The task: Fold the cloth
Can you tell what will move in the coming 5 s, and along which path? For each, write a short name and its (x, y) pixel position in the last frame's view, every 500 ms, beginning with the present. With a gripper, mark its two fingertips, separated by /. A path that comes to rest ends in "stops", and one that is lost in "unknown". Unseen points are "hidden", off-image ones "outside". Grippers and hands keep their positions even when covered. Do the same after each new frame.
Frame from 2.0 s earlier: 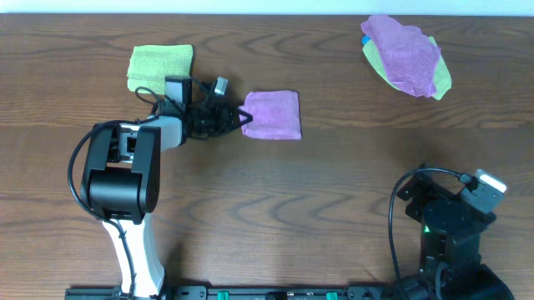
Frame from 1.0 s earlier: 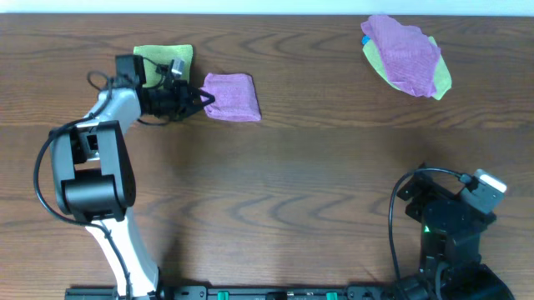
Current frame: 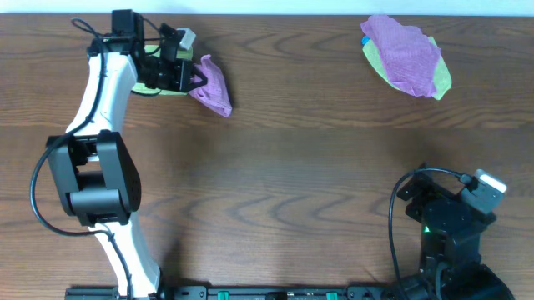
folded purple cloth: (211, 85) (202, 69) (188, 59) (183, 55) (171, 45) (173, 57) (164, 61) stops
robot's left gripper: (207, 80)/(208, 80) (202, 64)/(203, 64) (177, 52)/(177, 52) (178, 56)/(178, 56) (165, 45)/(166, 45) (165, 64)/(166, 64) (141, 71)/(145, 72) (123, 68)/(149, 65) (106, 30)/(133, 26) (155, 17)/(171, 7) (142, 30)/(171, 22)

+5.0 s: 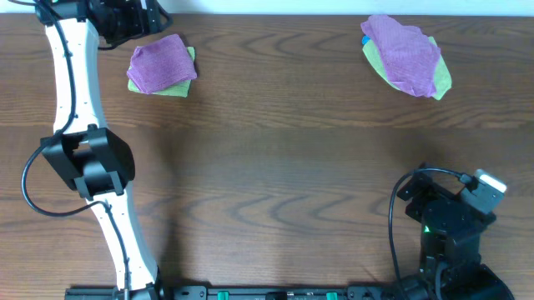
robot's left gripper: (142, 30)/(171, 22) (130, 27)/(163, 19) (106, 48)/(141, 38) (108, 43)/(144, 31) (92, 37)/(129, 23) (109, 59)/(134, 45) (122, 59)/(124, 58) (138, 76)/(139, 75) (134, 84)/(134, 83) (127, 78)/(127, 77) (131, 72)/(132, 71)

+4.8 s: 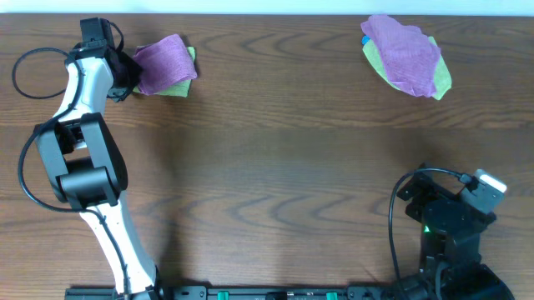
robot's left gripper: (133, 82)/(134, 81) (129, 68)/(130, 68) (123, 60)/(123, 60) (121, 53)/(121, 52) (123, 63)/(124, 62) (100, 73)/(100, 73) (80, 126)/(96, 107) (69, 191)/(93, 151) (75, 235)/(100, 195) (81, 208)/(129, 189) (104, 201)/(151, 195)

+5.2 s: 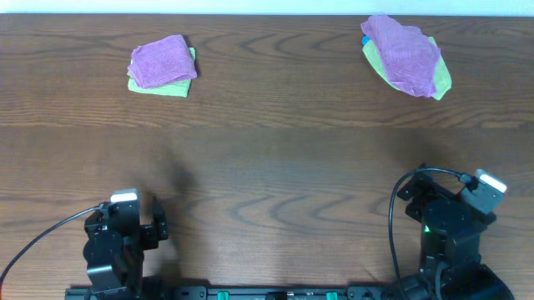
robot's left gripper: (110, 201)/(155, 197) (117, 205)/(161, 202) (122, 206)/(164, 204) stops
robot's right gripper: (423, 165)/(468, 191) (423, 165)/(468, 192) (423, 165)/(468, 192) (423, 165)/(468, 192) (423, 165)/(468, 192) (423, 171)/(469, 198) (461, 202)/(499, 238) (435, 196)/(470, 227) (415, 193)/(449, 220) stops

